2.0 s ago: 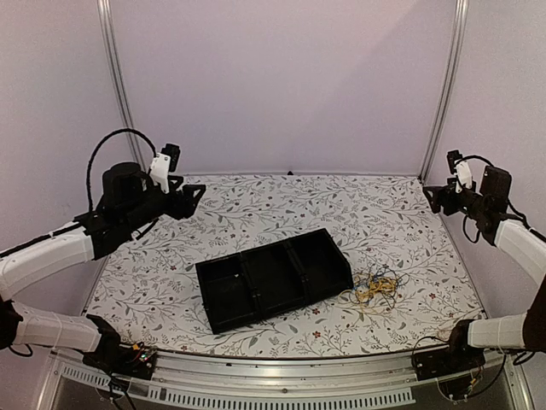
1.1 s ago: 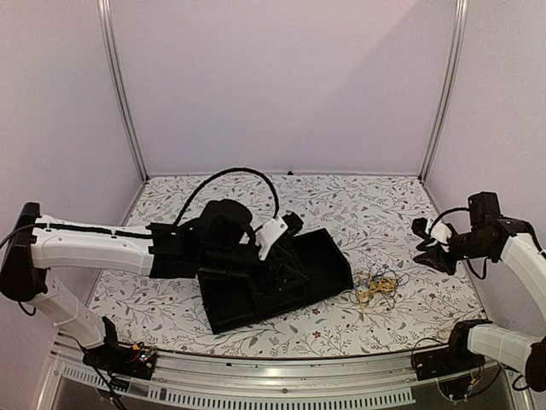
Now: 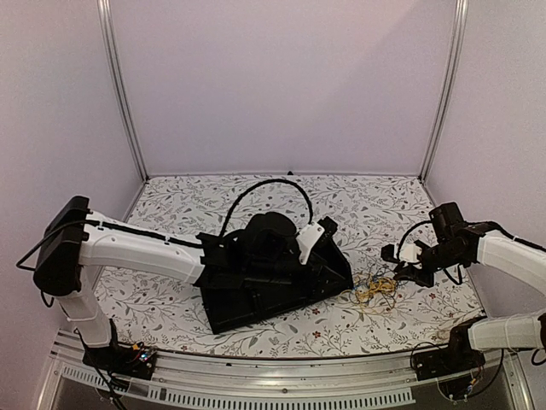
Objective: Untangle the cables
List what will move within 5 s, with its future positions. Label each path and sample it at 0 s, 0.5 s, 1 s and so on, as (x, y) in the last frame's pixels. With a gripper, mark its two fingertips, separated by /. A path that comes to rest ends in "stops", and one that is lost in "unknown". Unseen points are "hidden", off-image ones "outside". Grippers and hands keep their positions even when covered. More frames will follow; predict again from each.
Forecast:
yellow cable: (375, 289) (391, 256) (407, 223) (400, 150) (391, 168) (376, 195) (350, 225) (327, 251) (323, 254) (320, 257) (320, 264)
robot's left gripper: (326, 267)/(342, 283) (360, 257)/(378, 268) (393, 255)/(400, 258) (399, 274)/(400, 274) (383, 248)/(400, 259) (303, 212)/(327, 224) (214, 175)/(238, 178) (205, 172)/(227, 172) (206, 174)/(227, 173) (208, 174)/(228, 174) (211, 175)/(231, 174)
robot's right gripper: (395, 277)/(395, 272) (397, 251)/(397, 251) (408, 209)/(408, 209) (434, 103)/(434, 103) (419, 126)/(419, 126) (403, 164)/(403, 164) (361, 195)/(361, 195) (340, 215)/(340, 215) (332, 227)/(332, 227) (325, 231)/(325, 231) (325, 257)/(327, 248)

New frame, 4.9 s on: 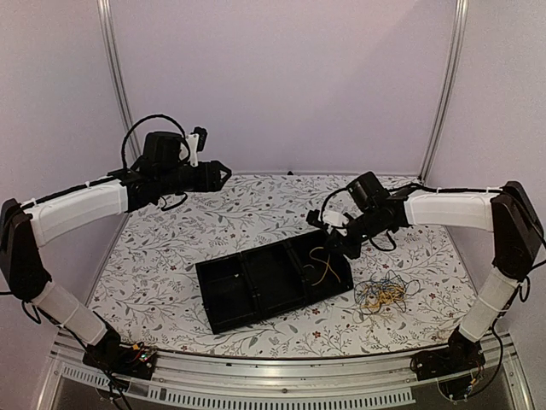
yellow cable: (383, 295) (383, 295) (383, 295) (383, 296) (380, 296) (366, 289) (373, 286) (378, 283) (373, 280) (370, 260) (374, 214)
long yellow cable with black band: (381, 297) (381, 297) (381, 297) (381, 297) (379, 297) (369, 295) (372, 295) (374, 293) (372, 295) (369, 295) (346, 309)
blue cable: (381, 290) (381, 290) (381, 290) (381, 292) (378, 292) (370, 287) (379, 282) (386, 278) (388, 279) (381, 289) (367, 306)
black cable: (387, 292) (387, 292) (387, 292) (385, 294) (382, 295) (375, 297) (376, 297) (376, 297) (374, 299) (375, 296) (353, 311)
robot's left gripper: (211, 175)/(230, 174) (213, 176)/(232, 175) (216, 177)/(234, 177) (217, 179)/(236, 180) (219, 181)/(237, 181) (271, 210)/(287, 224) (349, 256)/(364, 276) (375, 232)/(386, 244) (379, 241)/(379, 241) (355, 225)/(355, 225) (360, 155)/(360, 155)
robot's right gripper: (324, 252)/(324, 250) (342, 257)/(344, 245) (365, 308)/(362, 294) (360, 316)/(355, 302) (348, 309)/(348, 308) (356, 260)/(356, 260) (386, 244)/(386, 244) (389, 248)/(389, 247) (384, 255)/(386, 246) (374, 261)/(376, 255) (386, 260)/(389, 254)

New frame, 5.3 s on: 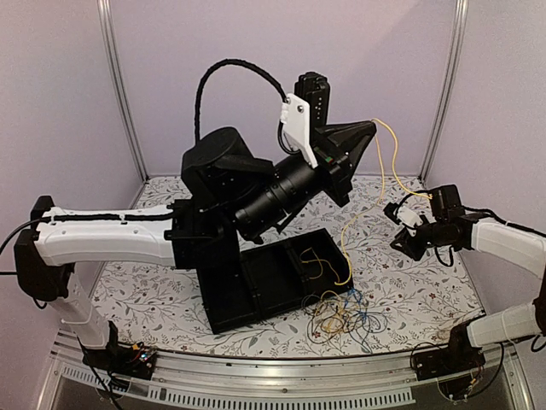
yellow cable: (376, 190) (371, 216) (328, 247) (321, 256) (312, 255) (310, 256) (316, 258) (315, 259) (310, 257) stops
long yellow cable with black band: (334, 316) (334, 316) (334, 316) (334, 316) (334, 316) (334, 316) (334, 316) (334, 316) (334, 316) (334, 316) (354, 295)
blue cable: (359, 315) (359, 315) (359, 315) (359, 315) (359, 315) (359, 315) (359, 315) (359, 315) (359, 315) (359, 315) (371, 305)
black cable: (340, 319) (340, 319) (340, 319) (340, 319) (340, 319) (340, 319) (340, 319) (340, 319) (340, 319) (340, 319) (351, 316)
robot's left gripper: (374, 128)/(374, 128) (355, 176)/(355, 176) (329, 209)/(329, 209) (310, 234)/(310, 234) (283, 227)/(283, 227) (290, 225)/(290, 225) (310, 244)/(310, 244) (296, 239)/(311, 251) (286, 233)/(304, 246) (316, 252)/(332, 266) (344, 279)/(357, 294)
robot's right gripper: (392, 245)/(397, 238) (397, 232)/(404, 224) (397, 234)/(404, 226) (397, 236)/(404, 228) (397, 236)/(404, 228) (396, 238)/(403, 230) (396, 238)/(403, 230) (374, 271)/(376, 259) (377, 310)/(373, 290) (371, 306)/(370, 297) (378, 264)/(378, 264)

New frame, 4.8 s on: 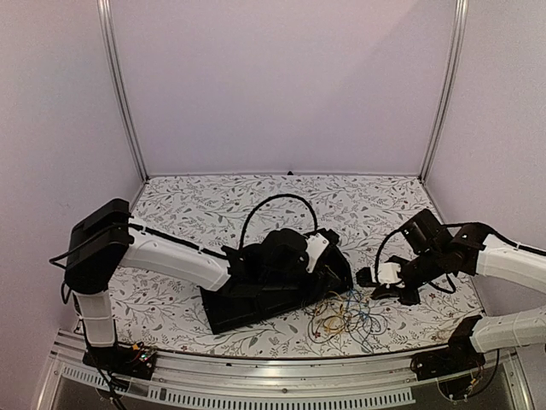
long yellow cable with black band: (334, 316) (394, 252) (429, 153) (441, 97) (414, 161) (423, 157) (429, 160) (428, 166) (425, 169) (424, 168) (447, 132)
blue cable: (359, 315) (394, 286) (406, 272) (414, 258) (392, 273) (395, 275) (396, 277) (398, 278) (395, 282) (393, 283) (398, 279)
black cable: (340, 319) (372, 310) (371, 313) (370, 314) (357, 318) stops
robot's left gripper: (325, 269)/(340, 284) (390, 291)/(393, 295) (388, 307)/(390, 309) (387, 310)/(388, 311) (376, 290)/(386, 306) (377, 284)/(395, 297) (356, 300)/(372, 314) (360, 288)/(379, 312) (387, 256)/(409, 268) (396, 265)/(400, 266) (402, 277)/(402, 277)
robot's right gripper: (373, 297)/(373, 297) (410, 183)/(410, 183) (459, 54)/(459, 54) (493, 2)/(493, 2) (443, 109)/(443, 109) (458, 87)/(458, 87) (459, 92)/(459, 92) (458, 101)/(458, 101) (451, 111)/(451, 111) (451, 110)/(451, 110) (472, 41)/(472, 41)

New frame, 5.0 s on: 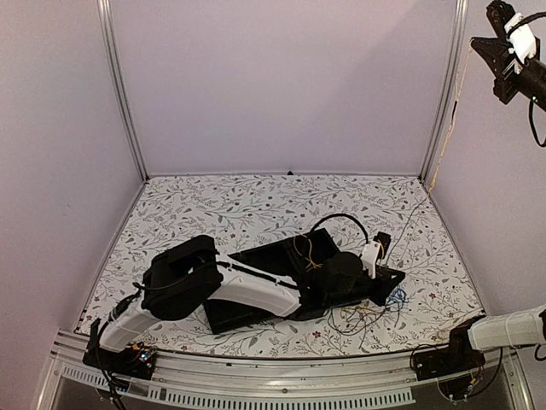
long yellow cable with black band: (447, 132) (433, 102) (411, 114) (384, 139) (354, 162) (327, 186) (320, 220) (317, 250) (322, 251) (322, 262) (319, 265)
blue cable: (398, 278) (395, 296) (391, 301) stops
black cable: (355, 317) (354, 318) (347, 320) (343, 319) stops
robot's left gripper: (402, 277)/(402, 277) (393, 303)/(393, 304) (379, 306)/(390, 317) (381, 325)/(390, 345) (383, 330)/(392, 351) stops
robot's right gripper: (472, 41)/(472, 41) (469, 22)/(469, 22) (452, 41)/(452, 41) (414, 76)/(414, 76) (381, 87)/(381, 87) (349, 99)/(349, 99) (335, 155)/(335, 155) (329, 195)/(329, 195) (349, 196)/(349, 196) (342, 211)/(342, 211) (324, 241)/(324, 241)

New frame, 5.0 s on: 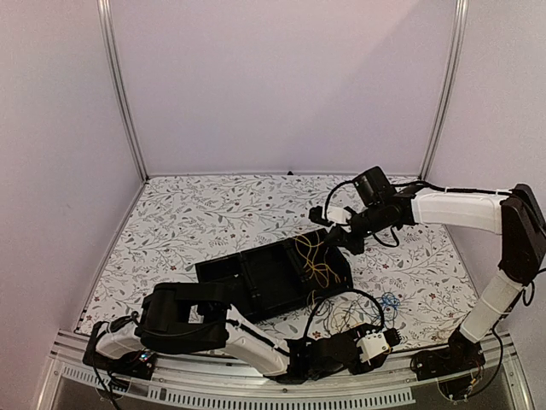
robot's left gripper: (382, 328)/(391, 350) (382, 328)/(391, 350) (382, 328)/(391, 350) (382, 329)/(391, 350) (382, 329)/(391, 350) (382, 329)/(390, 350) (382, 329)/(390, 351) (383, 330)/(391, 352) (381, 332)/(388, 352) (379, 303)/(388, 315) (382, 281)/(394, 287)
robot's right gripper: (324, 244)/(324, 244) (320, 265)/(320, 261) (323, 231)/(324, 215) (312, 225)/(317, 215) (311, 226)/(311, 226) (323, 219)/(323, 219) (335, 234)/(335, 234) (316, 246)/(316, 246) (348, 212)/(353, 202) (390, 233)/(394, 223) (391, 256)/(392, 244)

